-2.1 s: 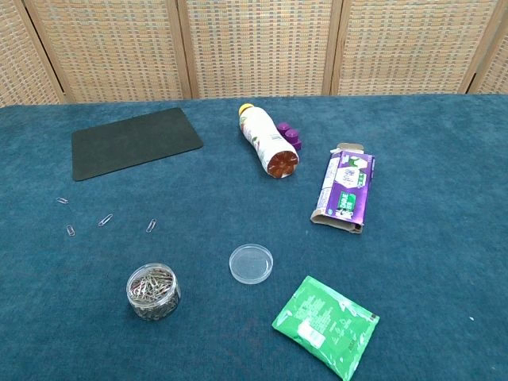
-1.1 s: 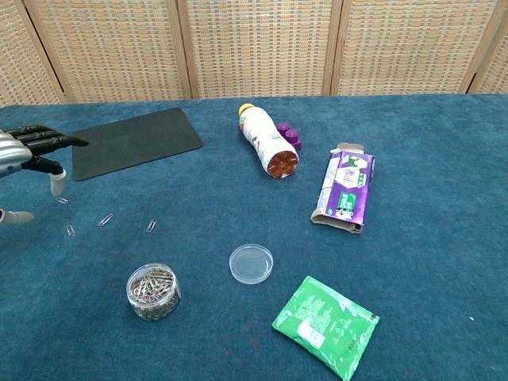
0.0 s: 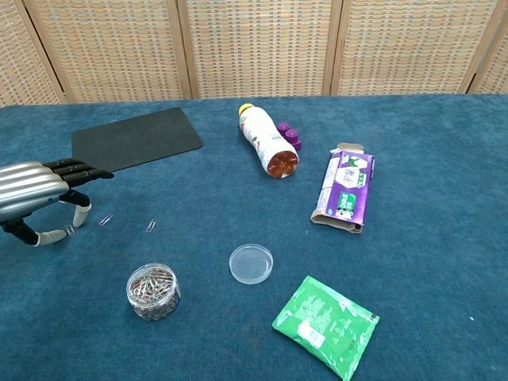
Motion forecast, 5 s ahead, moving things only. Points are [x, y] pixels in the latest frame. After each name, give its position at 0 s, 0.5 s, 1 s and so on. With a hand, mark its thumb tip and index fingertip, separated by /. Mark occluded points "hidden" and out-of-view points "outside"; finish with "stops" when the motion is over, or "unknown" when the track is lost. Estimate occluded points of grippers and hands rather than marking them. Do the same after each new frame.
pink paper clip: [71, 230] [71, 230] [71, 230] [71, 230] [70, 231] [80, 230] [98, 227] [121, 258] [132, 273] [138, 283] [137, 289]
left robot hand: [66, 233]/[76, 226] [69, 234]/[79, 229] [70, 235]/[79, 230] [69, 233]/[76, 230] [69, 232]/[73, 229] [78, 230]/[80, 227] [96, 226]/[98, 223] [120, 257]/[122, 254] [130, 272]/[133, 269] [133, 274]/[151, 256] [90, 233]/[120, 199]

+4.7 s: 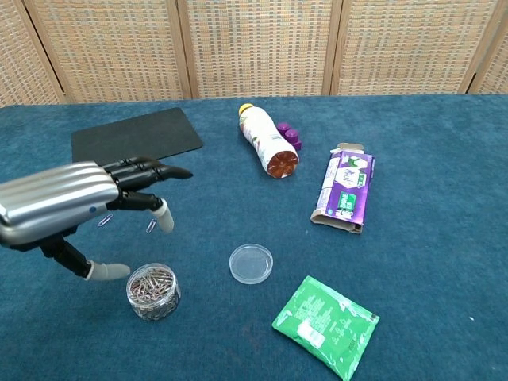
pink paper clip: hidden [62, 201] [62, 201] [62, 201] [62, 201] [62, 201] [62, 201] [60, 202] [62, 200] [82, 175] [112, 248]
left robot hand: [129, 271]/[168, 231] [55, 199]/[78, 171] [55, 198]/[68, 177] [56, 197]/[62, 182] [57, 197]/[62, 188] [57, 201]/[60, 194] [59, 204]/[63, 198] [60, 204]/[60, 201] [63, 201]/[61, 198] [83, 175]/[81, 173] [113, 247]/[112, 244]

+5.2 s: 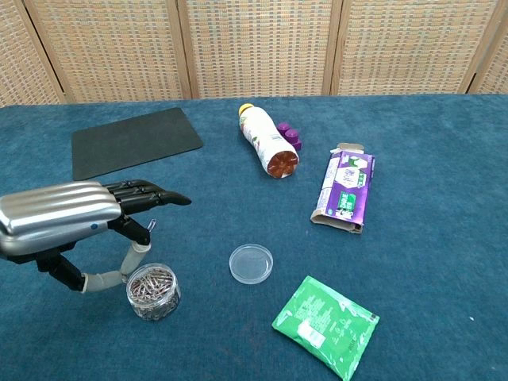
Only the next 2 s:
pink paper clip: [125, 278] [136, 276] [144, 275] [146, 284] [146, 286]
left robot hand: [125, 276]/[125, 273] [136, 276]/[137, 272] [143, 275]/[144, 272] [112, 234]/[161, 145] outside

